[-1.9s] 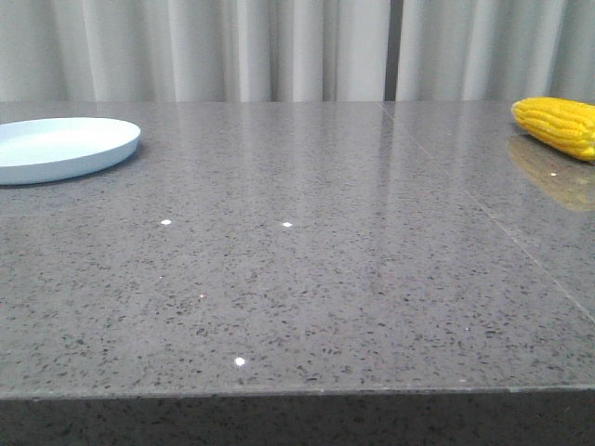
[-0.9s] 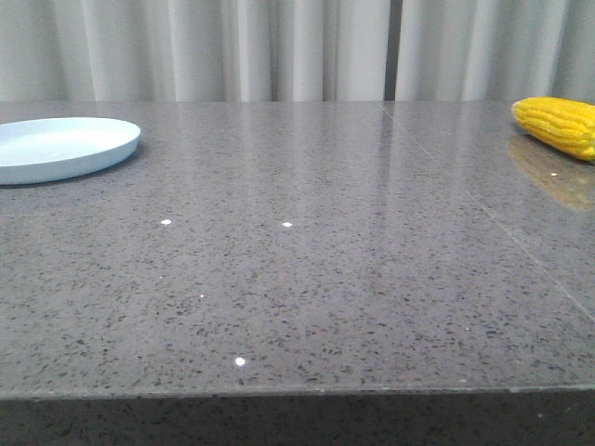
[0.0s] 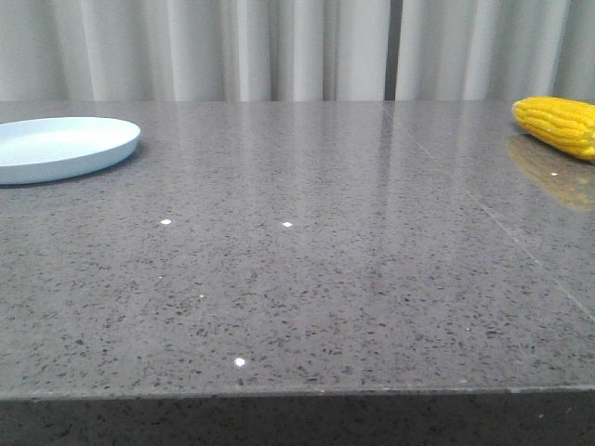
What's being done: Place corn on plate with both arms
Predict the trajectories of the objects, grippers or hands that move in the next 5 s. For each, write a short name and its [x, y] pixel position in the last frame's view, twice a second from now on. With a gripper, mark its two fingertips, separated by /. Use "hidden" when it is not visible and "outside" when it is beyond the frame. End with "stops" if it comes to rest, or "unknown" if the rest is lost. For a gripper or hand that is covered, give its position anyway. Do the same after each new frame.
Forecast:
light blue plate: [45, 150] [45, 150] [45, 150] [45, 149] [48, 149] [48, 150] [120, 82] [282, 120] [294, 169] [296, 182] [297, 183]
robot's left gripper: outside outside outside outside outside outside [22, 51]/[24, 50] [183, 78]/[184, 77] [201, 132]/[204, 131] [165, 78]/[193, 72] outside

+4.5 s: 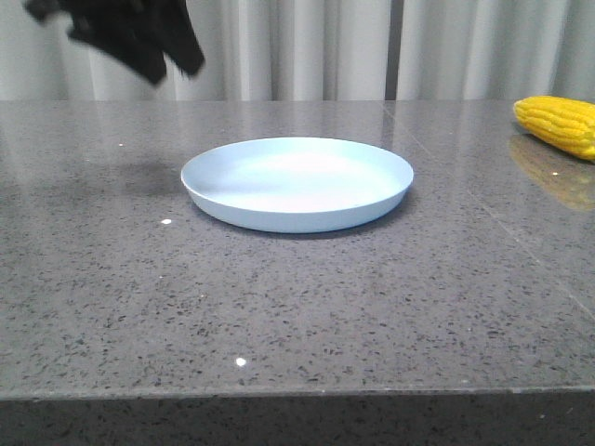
yellow corn cob: [569, 128] [569, 128] [569, 128] [569, 128] [570, 128] [568, 62] hidden [337, 97] [320, 156] stops
robot's left gripper: [162, 64]/[190, 58] outside outside outside stops
robot's right gripper: outside outside outside [570, 69]/outside [541, 132]/[591, 134] [554, 82]/[593, 84] outside [309, 67]/[356, 79] [289, 156]/[338, 165] [317, 23]/[387, 39] outside

